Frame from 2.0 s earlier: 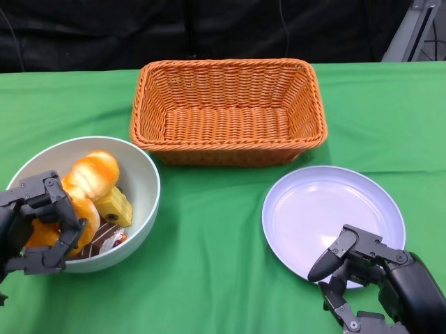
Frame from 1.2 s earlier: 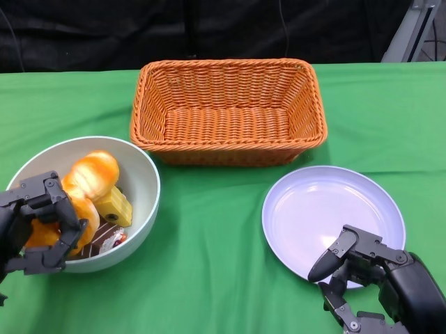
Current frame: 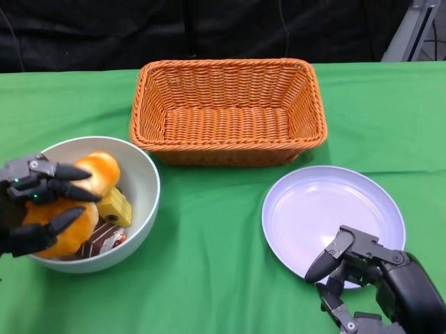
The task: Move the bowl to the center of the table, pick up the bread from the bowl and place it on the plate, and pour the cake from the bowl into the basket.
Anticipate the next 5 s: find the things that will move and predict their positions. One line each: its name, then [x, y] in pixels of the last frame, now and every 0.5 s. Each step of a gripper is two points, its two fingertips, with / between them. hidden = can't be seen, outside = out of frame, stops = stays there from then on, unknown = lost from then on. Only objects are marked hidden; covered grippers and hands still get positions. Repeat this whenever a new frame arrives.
pale gray-green bowl: [82, 204] [82, 204] [82, 204] [82, 204] [82, 204] [82, 204] [82, 204] [82, 204] [85, 203] [93, 209] [102, 213]
orange-striped ring bread: [88, 180] [88, 180] [88, 180] [88, 180] [88, 180] [88, 180] [88, 180] [88, 180] [90, 181] [98, 186] [107, 190]
golden ring bread: [52, 218] [52, 218] [52, 218] [52, 218] [52, 218] [52, 218] [52, 218] [54, 219] [59, 223] [68, 229] [78, 235]
yellow cake slice: [113, 207] [113, 207] [113, 207] [113, 207] [113, 207] [113, 207] [113, 207] [114, 207] [115, 208] [124, 213] [133, 217]
chocolate cake slice: [100, 241] [100, 241] [100, 241] [100, 241] [100, 241] [100, 241] [100, 241] [101, 242] [106, 243] [115, 247] [124, 252]
left gripper: [84, 208]/[92, 175] [52, 185]/[60, 127] [14, 146]/[14, 85] outside outside outside [19, 163]/[0, 153] [35, 165]/[17, 152] [44, 168]/[34, 154] [53, 173]/[46, 162] [55, 170]/[55, 171]
right gripper: [316, 284]/[306, 280] [312, 285]/[301, 282] [307, 282]/[295, 280] [306, 282]/[294, 280] [305, 284]/[294, 282] [306, 284]/[295, 282] [304, 285]/[293, 282] [301, 286]/[291, 284] [300, 287]/[289, 284] [298, 286]/[286, 284] [297, 285]/[285, 283]

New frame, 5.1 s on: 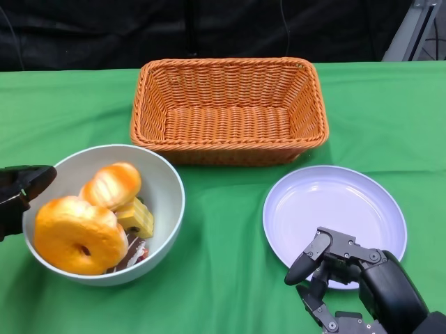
pale gray-green bowl: [104, 214] [125, 221] [147, 226] [169, 231] [188, 235] [197, 236] stops
orange-striped ring bread: [109, 191] [127, 196] [148, 201] [168, 206] [186, 210] [195, 210] stops
golden ring bread: [80, 236] [104, 244] [129, 250] [155, 256] [176, 260] [184, 261] stops
yellow cake slice: [135, 218] [154, 223] [173, 227] [193, 231] [211, 234] [219, 235] stops
chocolate cake slice: [126, 253] [148, 261] [170, 268] [191, 274] [210, 279] [217, 280] stops
left gripper: [56, 170]/[56, 173] [67, 173]/[69, 184] [82, 178]/[87, 193] [97, 183]/[106, 201] [109, 190]/[121, 205] [111, 205]/[115, 192] [86, 196]/[89, 162] [70, 192]/[76, 167] [59, 191]/[69, 181] [58, 194]/[71, 192] [61, 198]/[74, 197]
right gripper: [297, 285]/[285, 282] [297, 284]/[285, 282] [297, 282]/[285, 281] [297, 281]/[286, 279] [298, 279]/[286, 277] [298, 278]/[286, 276] [297, 281]/[286, 278] [297, 286]/[280, 262] [297, 293]/[273, 240] [277, 276]/[245, 196] [251, 257]/[213, 177]

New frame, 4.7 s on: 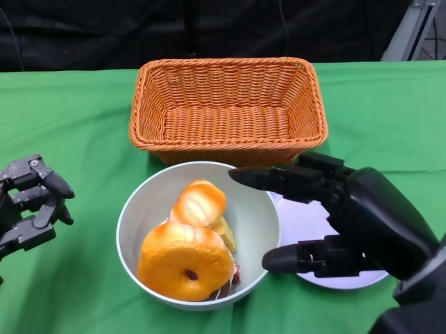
left gripper: [61, 197]/[74, 196] [61, 198]/[74, 198] [61, 200]/[74, 199] [64, 201]/[77, 200] [68, 202]/[81, 201] [70, 204]/[83, 203] [71, 205]/[84, 205] [71, 205]/[84, 205] [71, 205]/[84, 205] [71, 205]/[84, 205] [77, 204]/[88, 196]
right gripper: [263, 262]/[229, 173] [243, 254]/[203, 180] [230, 245]/[187, 180] [223, 244]/[179, 178] [221, 243]/[176, 177] [229, 230]/[185, 169] [232, 223]/[188, 165] [226, 226]/[180, 172] [220, 230]/[172, 178] [214, 232]/[166, 183] [212, 234]/[161, 189]

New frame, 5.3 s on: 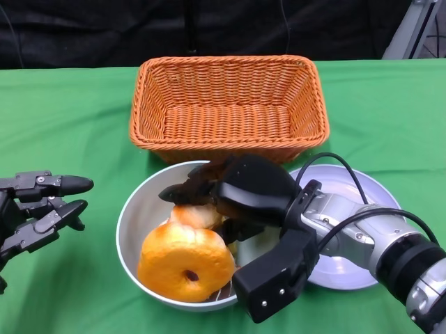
pale gray-green bowl: [199, 236] [199, 236] [197, 234] [195, 230] stops
orange-striped ring bread: [197, 210] [197, 210] [196, 208] [201, 194] [227, 191] [258, 191] [293, 195] [322, 189] [329, 202] [327, 222] [325, 239]
golden ring bread: [185, 262] [185, 262] [175, 257] [169, 247] [168, 244] stops
yellow cake slice: [222, 238] [222, 239] [221, 243] [219, 234] [219, 231] stops
chocolate cake slice: [219, 280] [219, 280] [215, 280] [212, 273] [211, 271] stops
left gripper: [86, 202]/[93, 184] [84, 198]/[94, 189] [67, 201]/[84, 200] [69, 202]/[86, 201] [70, 203]/[87, 201] [71, 203]/[88, 202] [70, 202]/[86, 201] [69, 201]/[85, 200] [69, 200]/[85, 198] stops
right gripper: [213, 236]/[159, 196] [211, 234]/[157, 196] [203, 231]/[167, 197] [209, 210]/[178, 173] [236, 207]/[207, 167] [269, 208]/[242, 166] [303, 212]/[281, 168] [329, 208]/[312, 164] [336, 215]/[319, 178] [336, 228]/[317, 200] [333, 234]/[312, 200]

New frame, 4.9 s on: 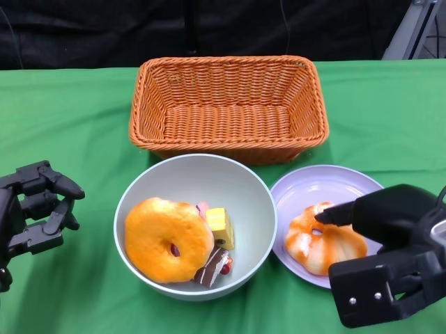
left gripper: [70, 198]/[84, 196] [70, 197]/[84, 194] [69, 196]/[83, 193] [66, 191]/[79, 188] [65, 188]/[78, 184] [60, 187]/[75, 183] [52, 184]/[70, 180] [50, 182]/[68, 178] stops
right gripper: [336, 239]/[315, 218] [316, 220]/[293, 147] [264, 223]/[236, 149] [226, 216]/[195, 156] [215, 223]/[181, 164] [210, 231]/[175, 175] [199, 230]/[172, 175] [192, 231]/[168, 179] [184, 233]/[162, 188] [176, 235]/[156, 196] [173, 227]/[157, 198]

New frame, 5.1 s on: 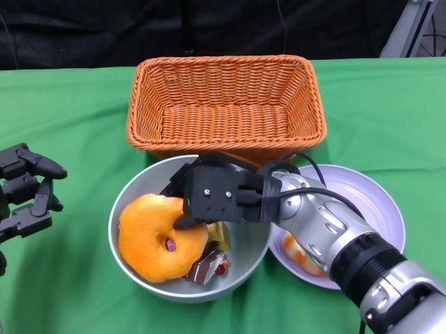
golden ring bread: [162, 237] [160, 228] [163, 211] [165, 196] [178, 184] [200, 174] [231, 164] [261, 163] [286, 161] [311, 159] [337, 157]
chocolate cake slice: [206, 266] [203, 263] [204, 257] [206, 252] [205, 256] [203, 265] stops
left gripper: [49, 179]/[67, 175] [49, 179]/[66, 175] [48, 179]/[66, 175] [47, 178]/[64, 175] [46, 178]/[63, 175] [45, 179]/[62, 176] [44, 181]/[60, 177] [44, 181]/[59, 177] [43, 179]/[58, 175] [43, 177]/[57, 173] [43, 175]/[56, 170]
right gripper: [173, 225]/[157, 198] [172, 219]/[157, 191] [178, 204]/[159, 174] [183, 194]/[161, 161] [200, 187]/[177, 150] [225, 183]/[204, 141] [257, 177]/[240, 132] [286, 179]/[272, 133] [310, 177]/[297, 133] [334, 175]/[322, 132] [359, 173]/[346, 132]

